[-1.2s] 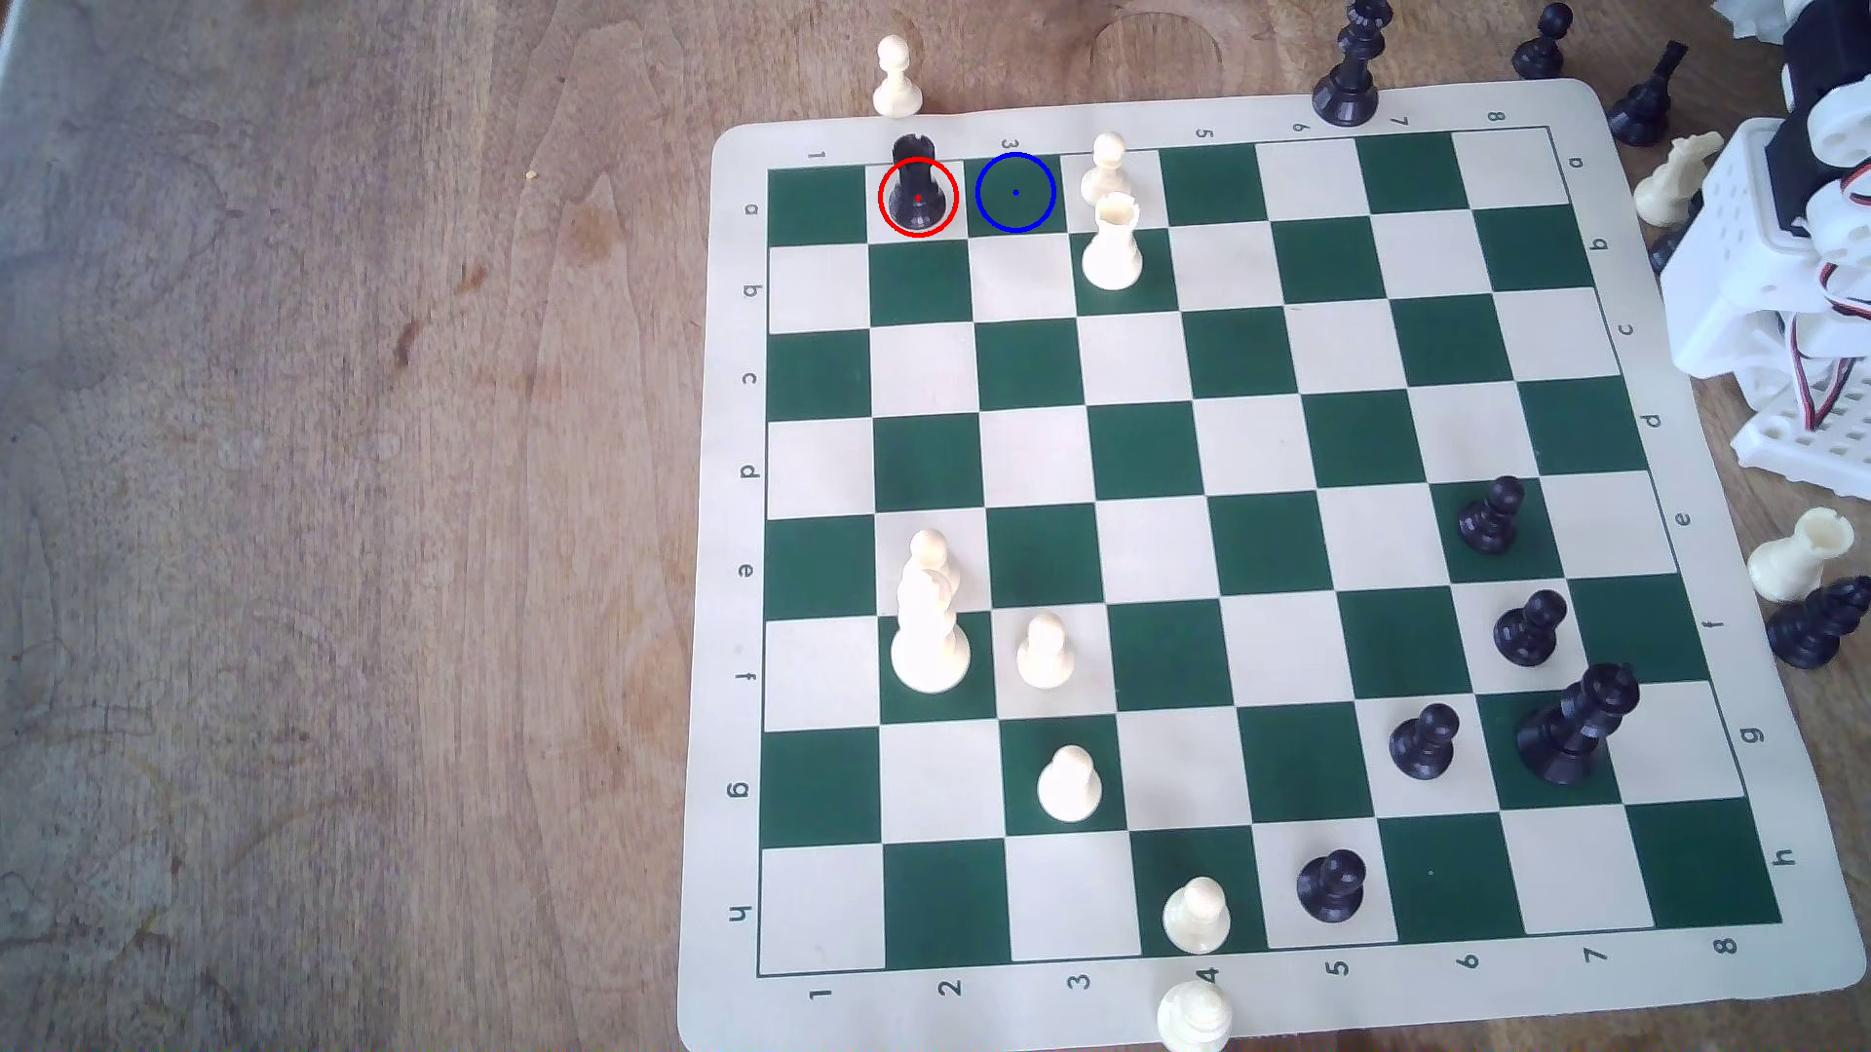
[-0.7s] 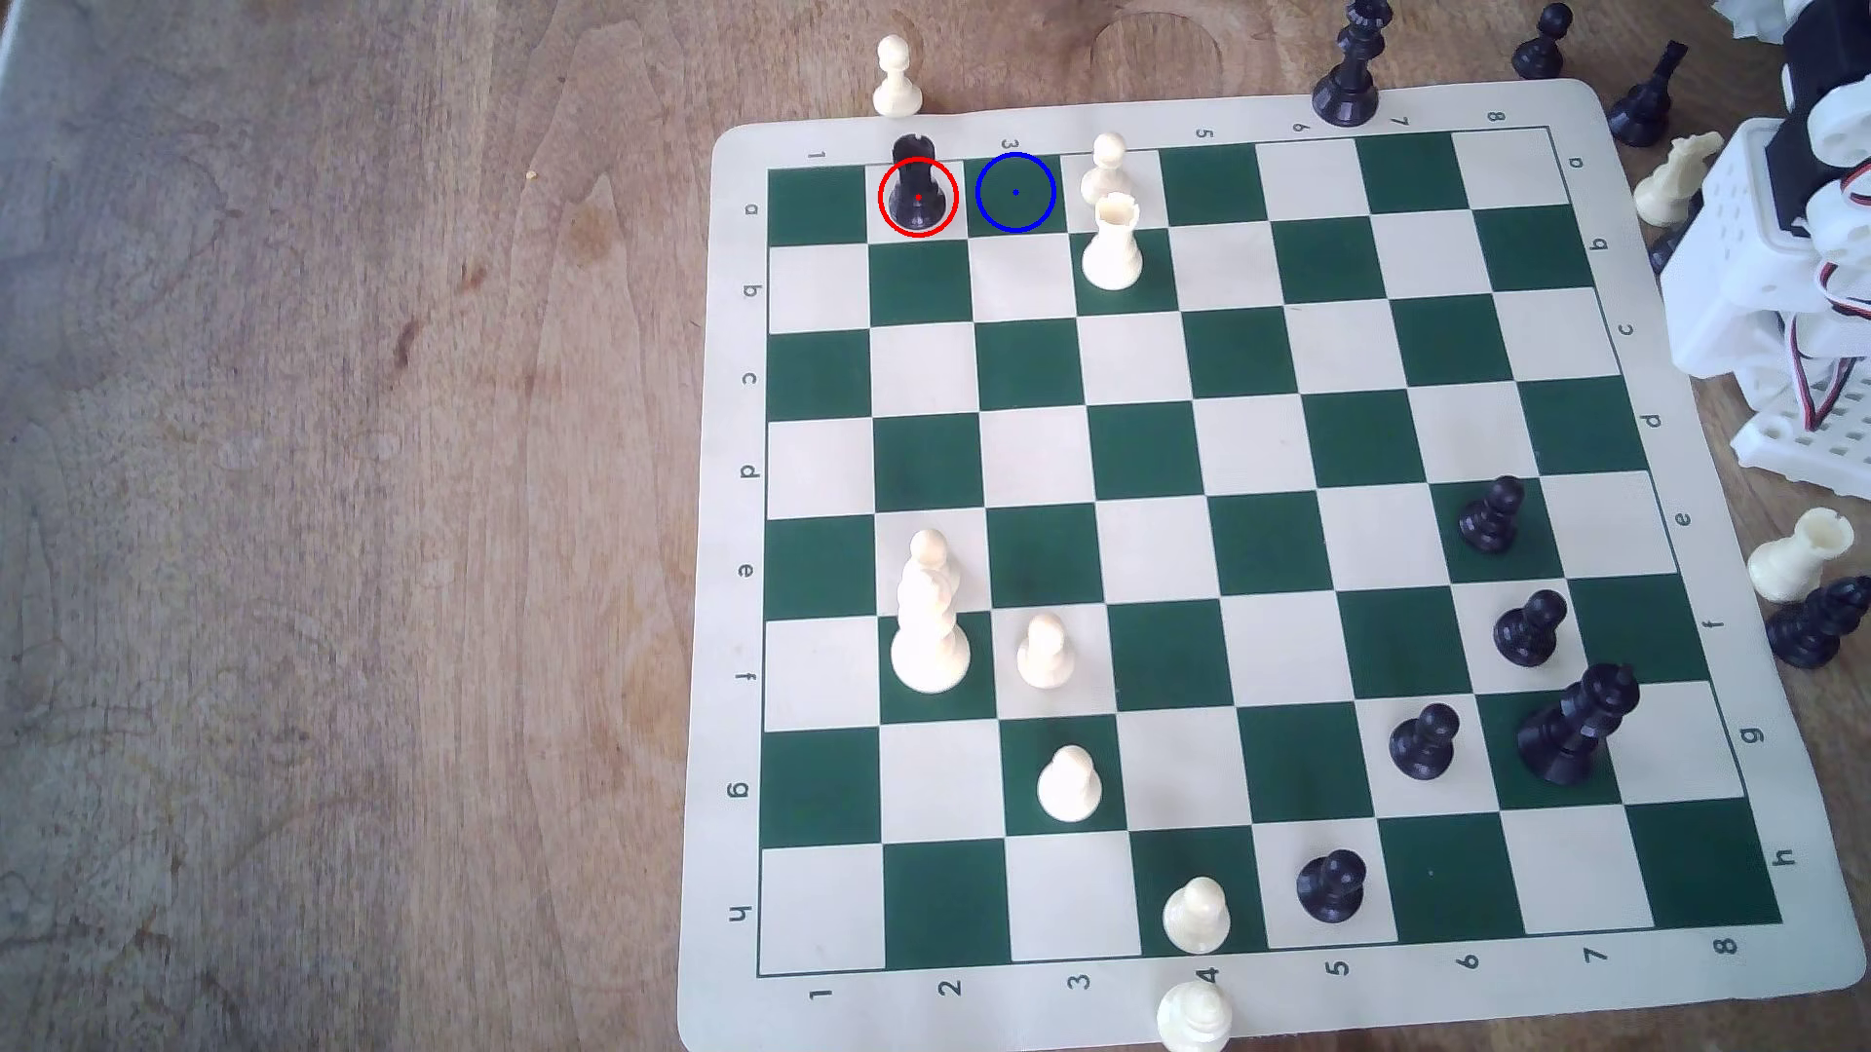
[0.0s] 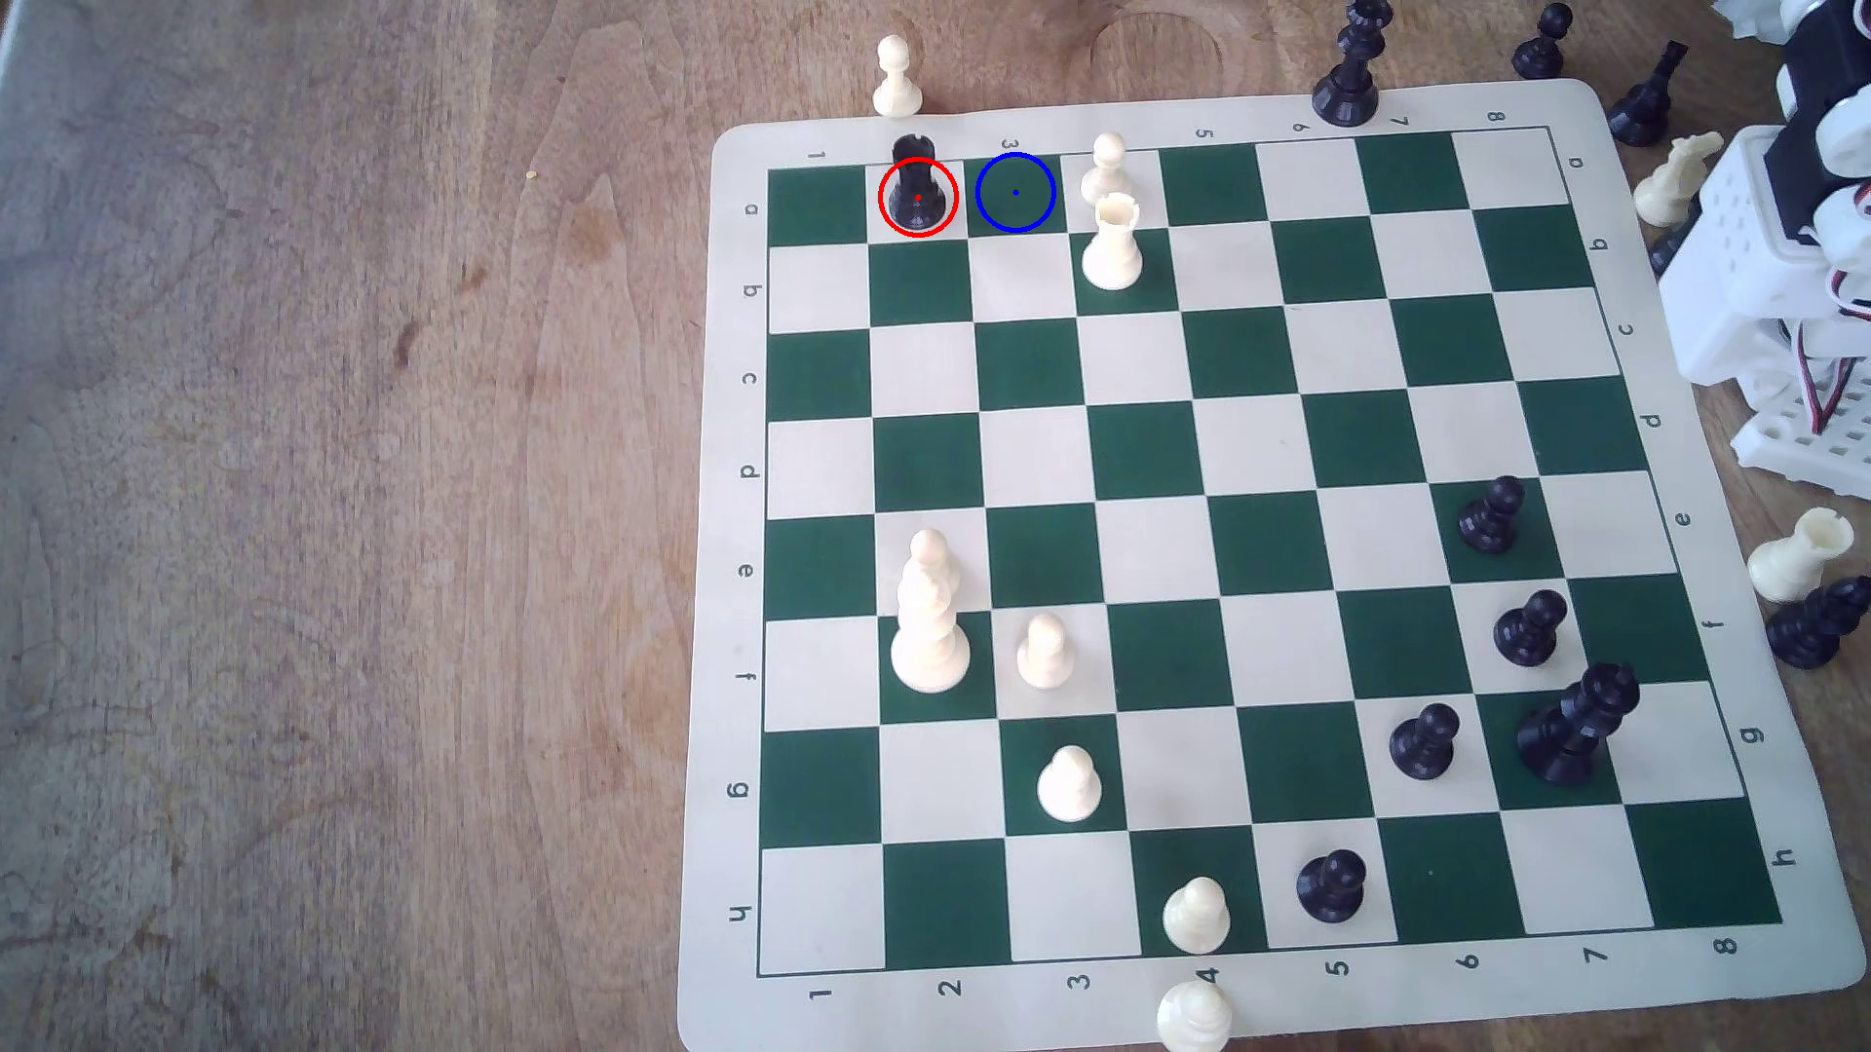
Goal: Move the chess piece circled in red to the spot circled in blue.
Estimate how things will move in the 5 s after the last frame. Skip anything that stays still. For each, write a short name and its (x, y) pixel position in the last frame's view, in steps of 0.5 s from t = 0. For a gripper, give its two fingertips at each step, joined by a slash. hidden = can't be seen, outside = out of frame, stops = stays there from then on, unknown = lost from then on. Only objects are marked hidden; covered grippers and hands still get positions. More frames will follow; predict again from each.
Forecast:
gripper: outside outside (1109, 2)/outside (948, 103)/(955, 47) (875, 127)/(888, 74) (859, 134)/(876, 82) (871, 136)/(888, 85) (890, 169)/(905, 119) (904, 180)/(917, 135) (892, 173)/(906, 131) (892, 193)/(896, 178)

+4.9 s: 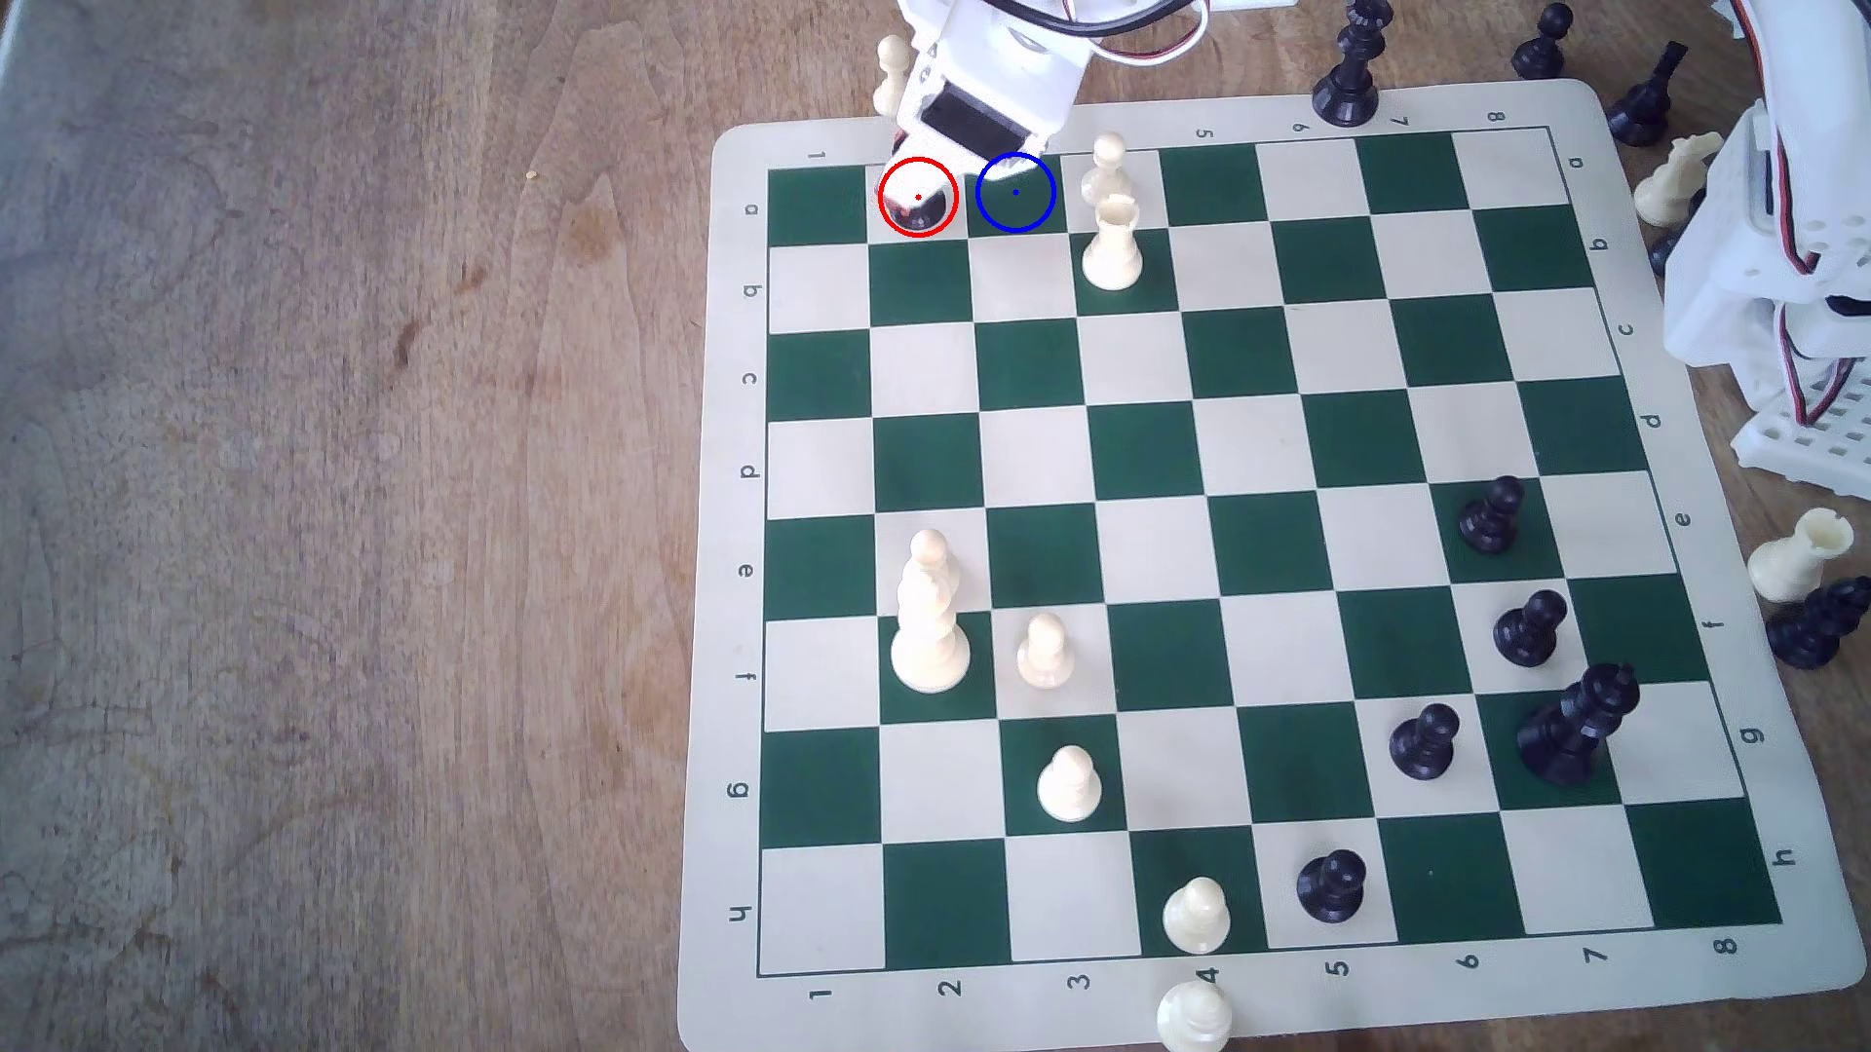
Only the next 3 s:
black chess rook: (918, 184) (957, 167) (996, 149) (1035, 131) (1014, 153) (1011, 170) (1011, 172)
gripper: (886, 191)/(894, 164) (907, 201)/(911, 186) (908, 114)/(912, 100) (1006, 147)/(1009, 133) (986, 156)/(990, 142) (975, 170)/(982, 144) (994, 155)/(1010, 99)

